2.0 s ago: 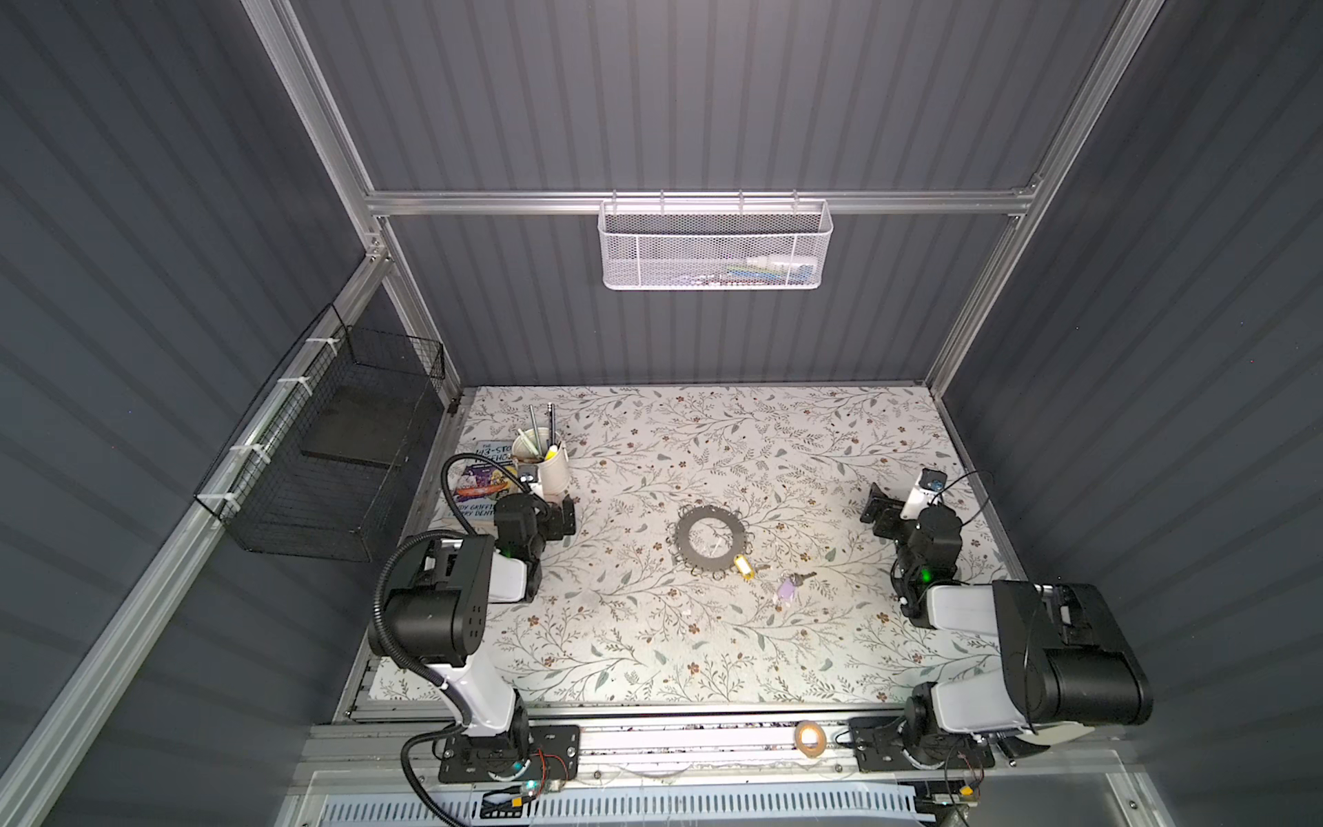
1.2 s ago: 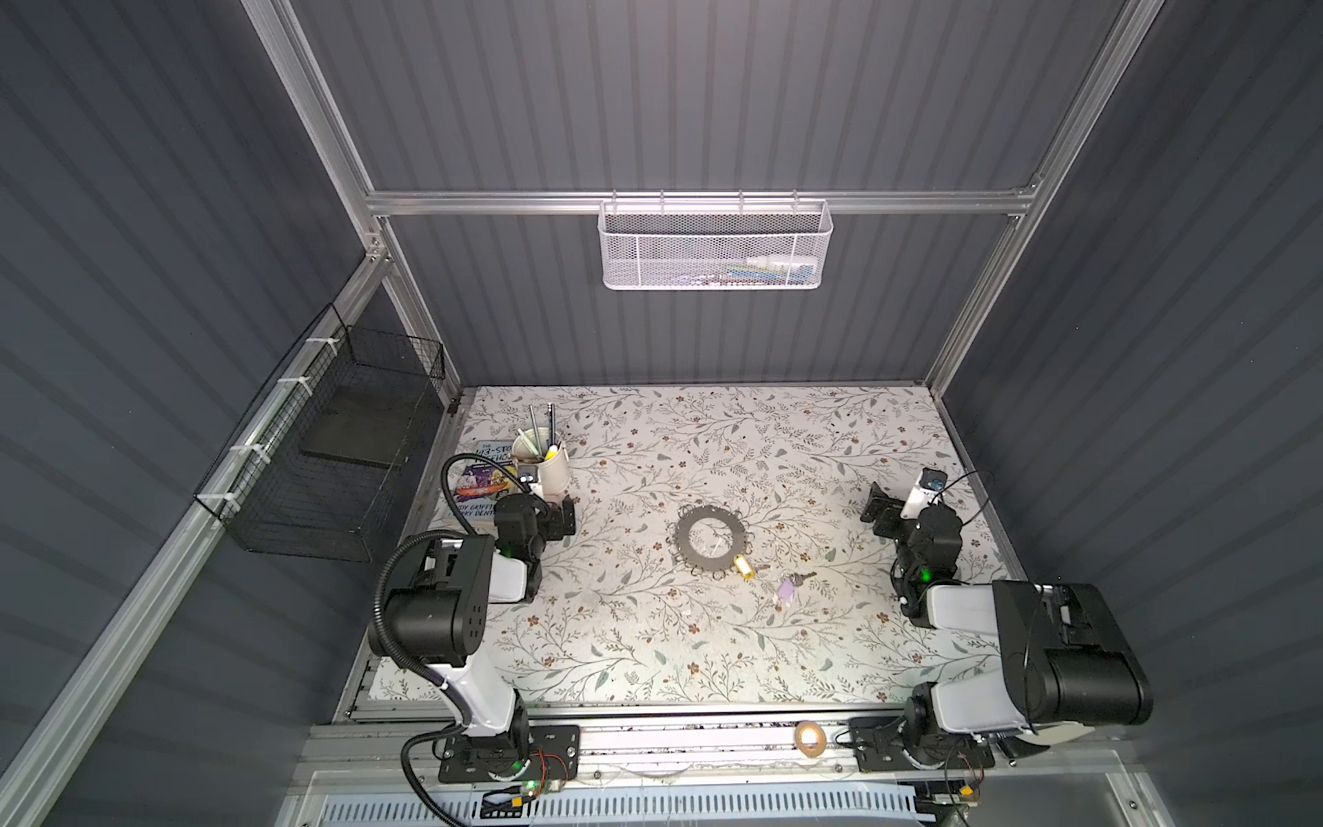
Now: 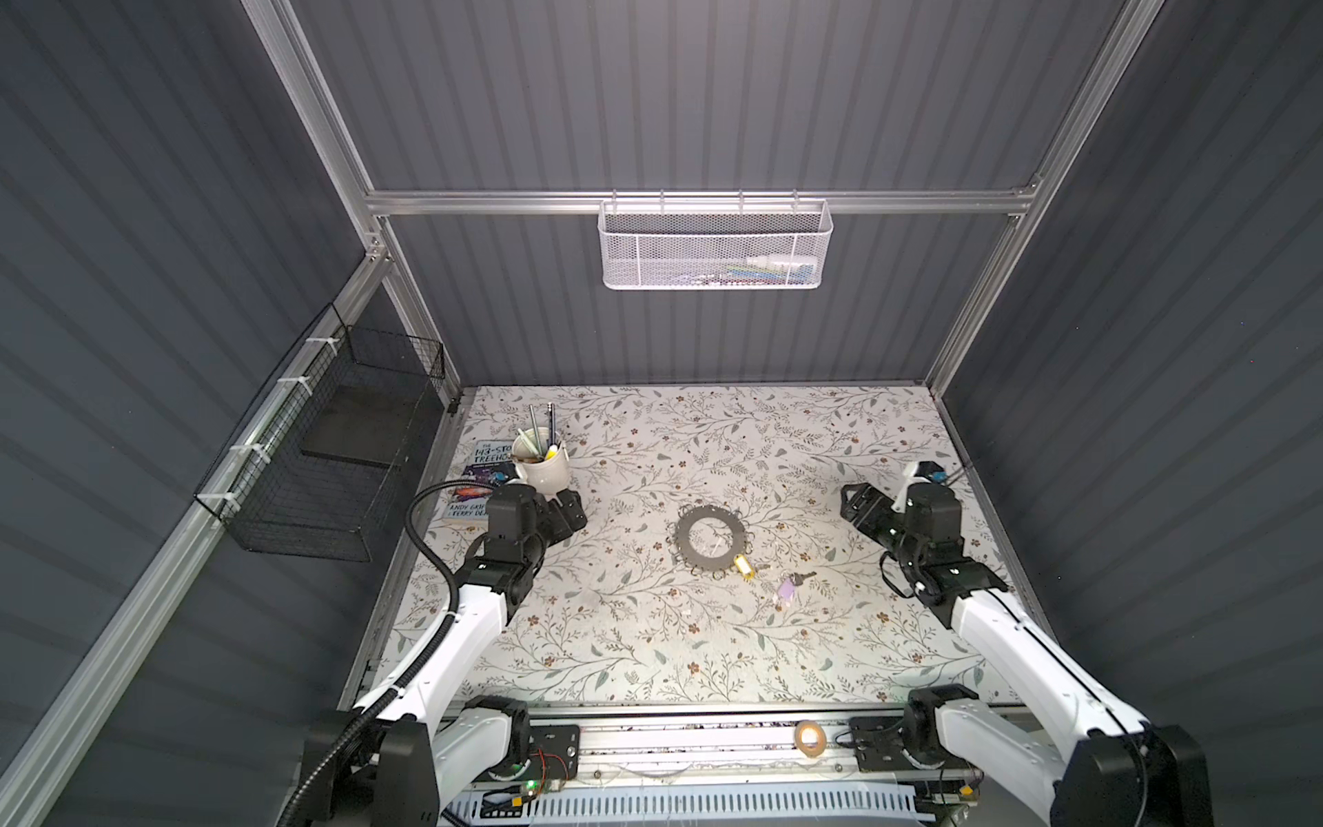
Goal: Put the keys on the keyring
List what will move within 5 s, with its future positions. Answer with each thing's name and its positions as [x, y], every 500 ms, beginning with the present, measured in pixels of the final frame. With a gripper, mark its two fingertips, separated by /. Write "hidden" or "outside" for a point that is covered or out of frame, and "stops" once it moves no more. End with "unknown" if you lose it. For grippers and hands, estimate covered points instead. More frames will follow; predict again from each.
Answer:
robot's left gripper: [537, 516]/[579, 496] [649, 558]/[661, 556] [674, 578]/[685, 576] [672, 572]/[684, 570] [660, 557]/[678, 555] [684, 553]/[703, 556] [690, 559]/[708, 563] [681, 564]/[700, 567] stops
robot's right gripper: [846, 489]/[878, 511] [766, 536]/[772, 537] [752, 556]/[755, 557] [732, 581]/[735, 582] [727, 564]/[735, 565] [763, 529]/[777, 534] [742, 540]/[757, 542] [722, 542]/[731, 542] [735, 547]/[744, 547] [745, 546]/[755, 546] [735, 563]/[747, 564]

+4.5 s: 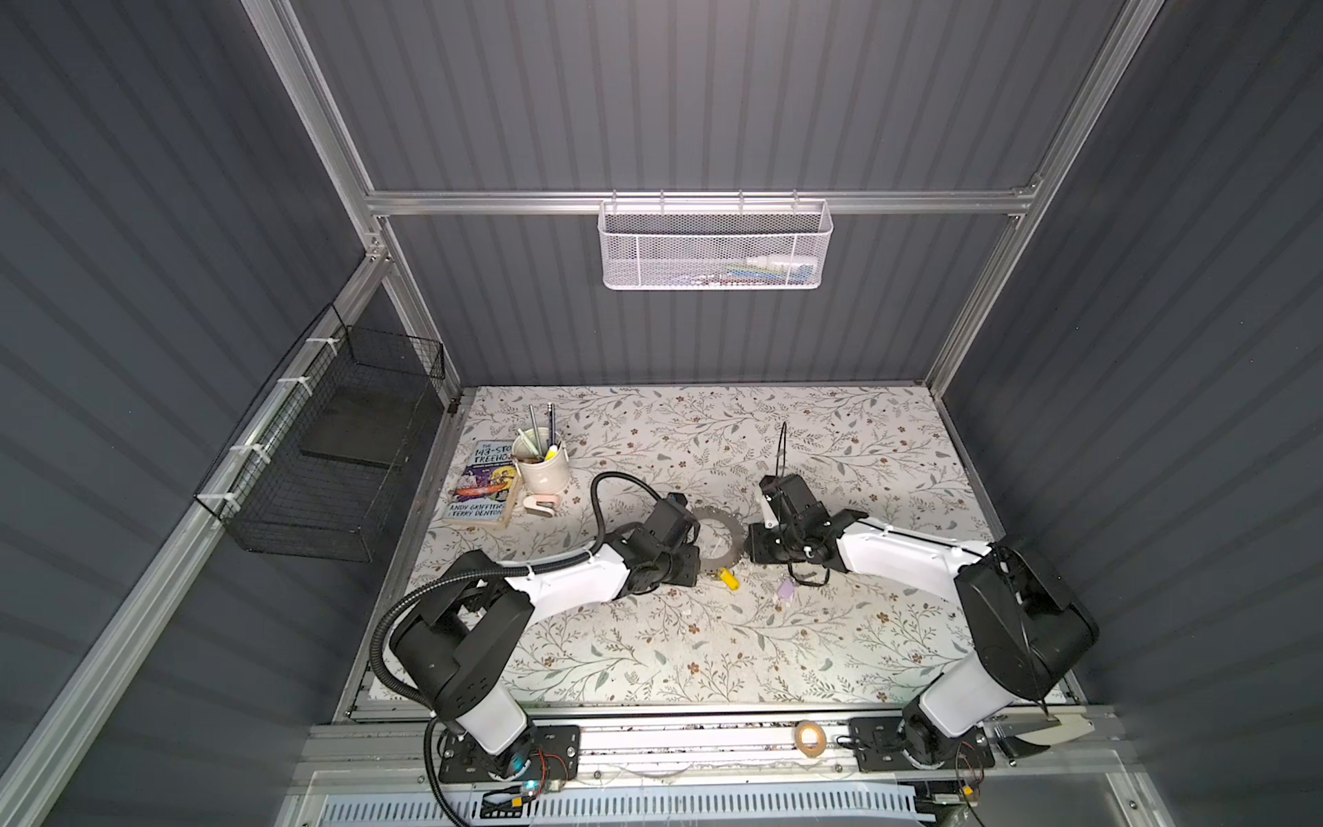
robot's left gripper: [679, 562]/[699, 565] [678, 563]/[698, 566] [674, 564]/[698, 567] [666, 557]/[712, 565] [673, 550]/[718, 560] [672, 550]/[717, 561] [661, 552]/[707, 565] [654, 562]/[699, 576] stops
robot's right gripper: [745, 546]/[755, 546] [735, 563]/[747, 564] [736, 559]/[747, 559] [736, 554]/[747, 554] [733, 552]/[740, 551] [728, 537]/[744, 538] [730, 538]/[742, 545] [727, 539]/[735, 545] [729, 541]/[734, 545] [731, 542]/[732, 543] [728, 518]/[729, 518]

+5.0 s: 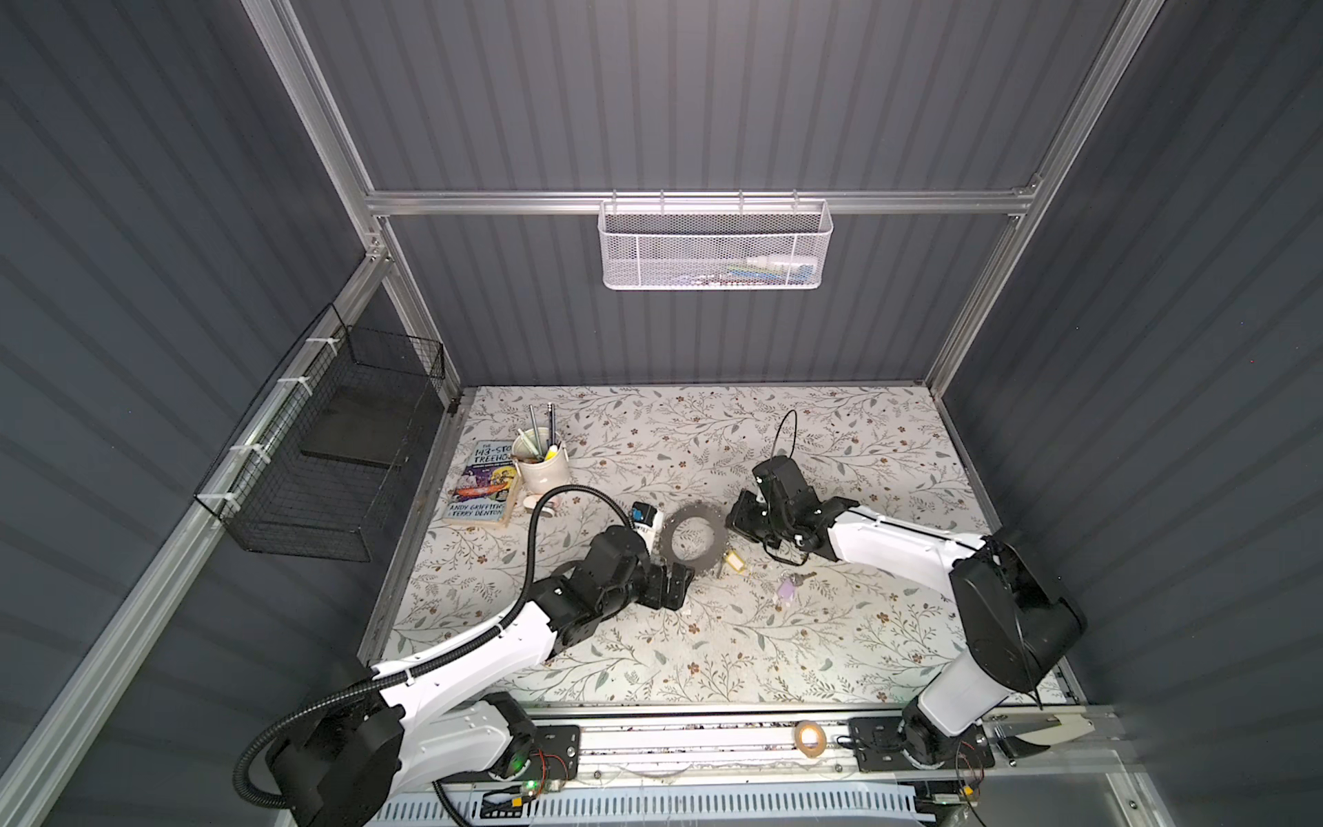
large flat metal keyring disc: [692, 538] [692, 525] [692, 534] [701, 539] [703, 545] [693, 559] stops
key with yellow tag: [736, 560] hidden hidden hidden hidden hidden hidden hidden hidden [699, 540] hidden
robot's left gripper: [646, 558]/[692, 572] [609, 528]/[655, 532] [616, 510]/[656, 523] [653, 492]/[670, 507] [674, 506]/[682, 521] [677, 509]/[683, 522] [690, 517]/[693, 530] [692, 514]/[696, 530] [677, 507]/[683, 525] [688, 520]/[691, 537] [695, 522]/[697, 533]
robot's right gripper: [728, 518]/[729, 518] [716, 493]/[716, 493] [711, 496]/[711, 495] [714, 511]/[714, 511] [712, 522]/[712, 522] [707, 529]/[707, 528] stops

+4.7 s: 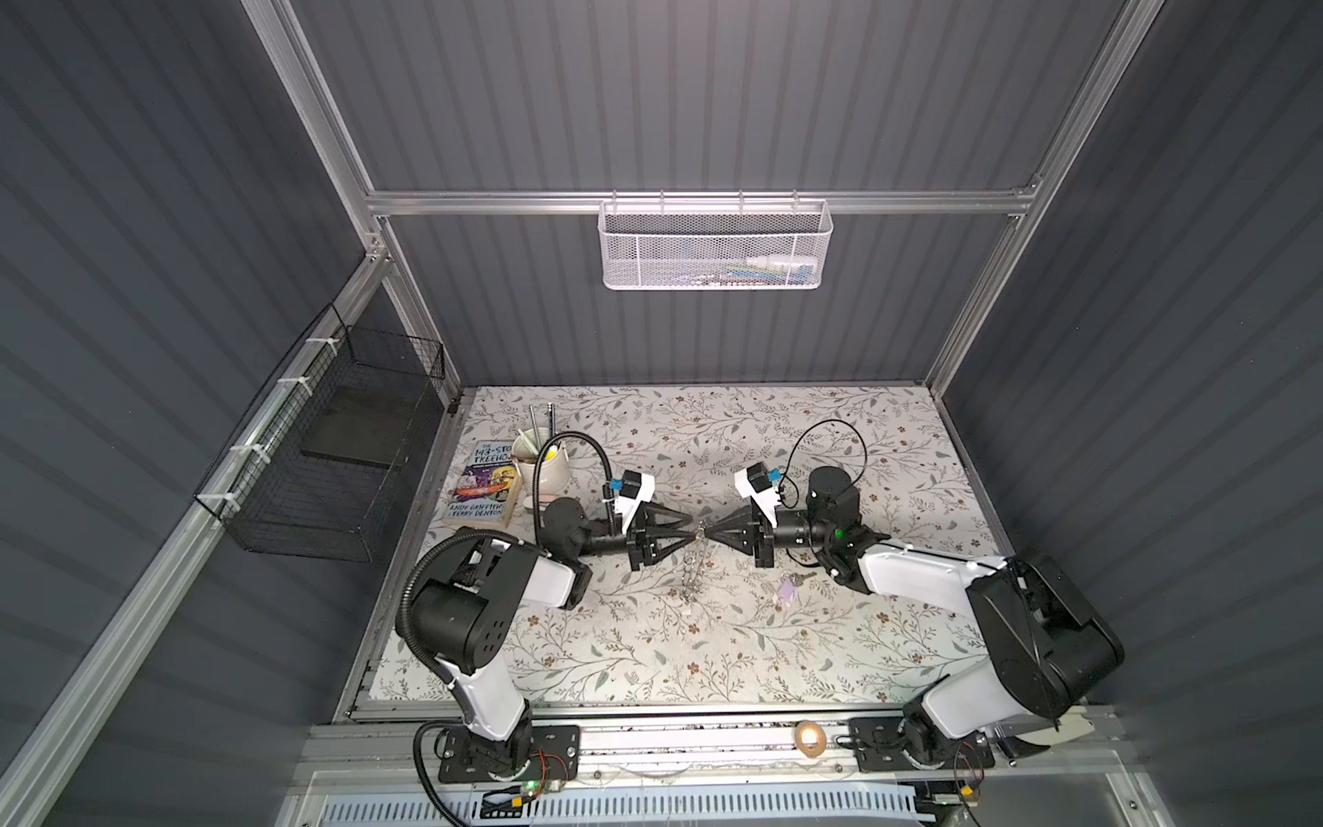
large flat metal keyring disc: [695, 566] [694, 565] [693, 563] [701, 560] [726, 558] [704, 556] [705, 572] stops
robot's left gripper: [692, 520]/[694, 536] [698, 527]/[699, 534] [699, 527]/[699, 528] [710, 534]/[711, 534] [715, 526]/[715, 526] [704, 531]/[704, 532] [707, 543]/[707, 543] [711, 551]/[711, 552] [712, 552]/[712, 553] [716, 543]/[718, 552] [698, 536]/[705, 550]
robot's right gripper: [705, 533]/[705, 533] [705, 533]/[705, 532] [707, 535]/[708, 525] [736, 517]/[753, 489] [766, 515]/[794, 504] [732, 535]/[748, 519] [722, 550]/[729, 539] [716, 554]/[723, 544] stops

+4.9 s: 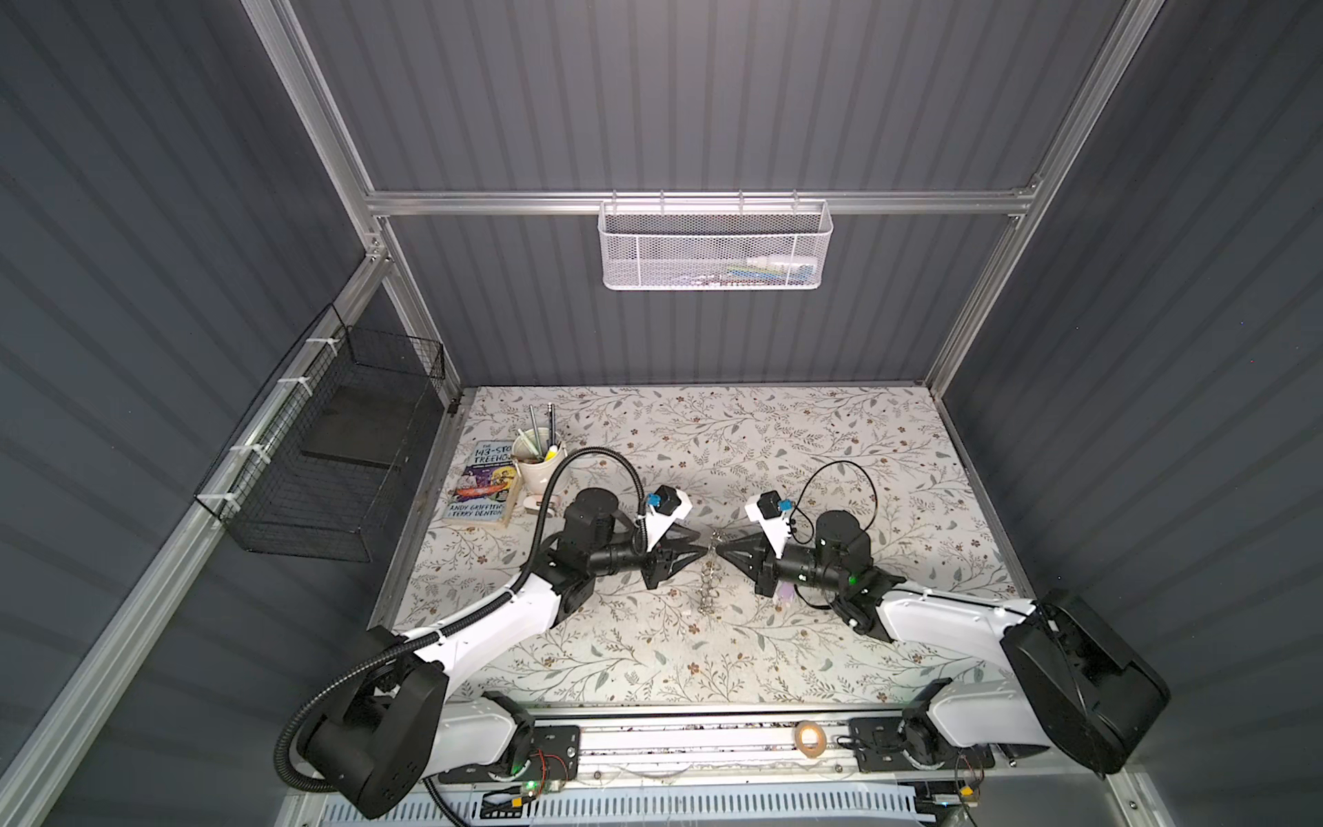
robot's right gripper: [718, 549]/[718, 548] [714, 553]/[715, 552] [713, 556]/[713, 555] [713, 557]/[713, 557] [714, 556]/[714, 555] [736, 542]/[746, 525] [731, 546]/[738, 533] [723, 552]/[729, 541] [719, 555]/[721, 549] stops

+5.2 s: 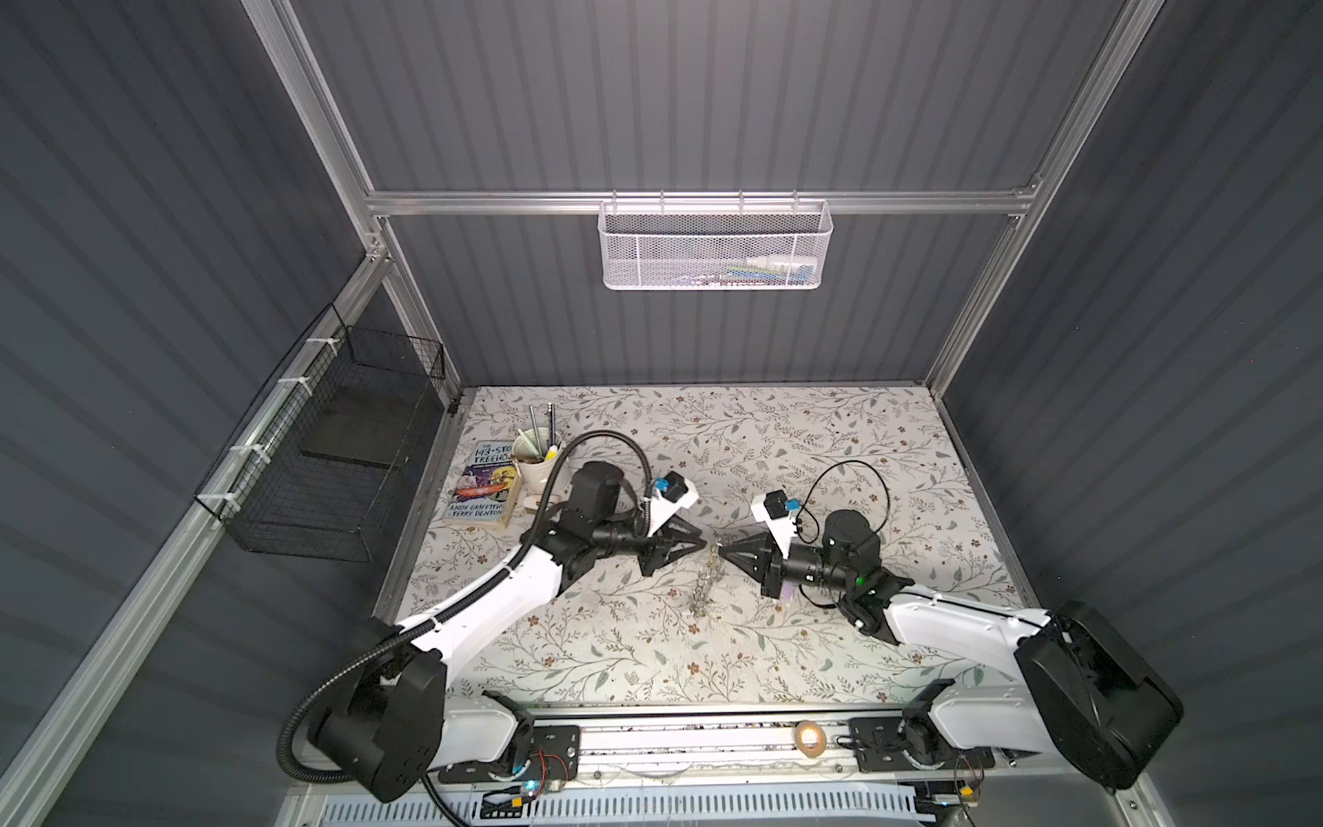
robot's left gripper: [700, 534]/[704, 543] [693, 528]/[700, 544] [711, 544]/[716, 558] [717, 552]/[717, 554] [717, 553]/[718, 554] [715, 546]/[715, 546] [713, 548]/[713, 548] [715, 554]/[715, 554] [716, 556]/[716, 556] [716, 557]/[716, 557] [699, 540]/[705, 559]
robot's right gripper: [720, 551]/[720, 550] [721, 551]/[722, 550] [720, 553]/[720, 552] [721, 551]/[721, 550] [721, 552]/[721, 550] [730, 548]/[736, 532] [733, 548]/[738, 531] [726, 553]/[730, 541] [723, 555]/[726, 545] stops

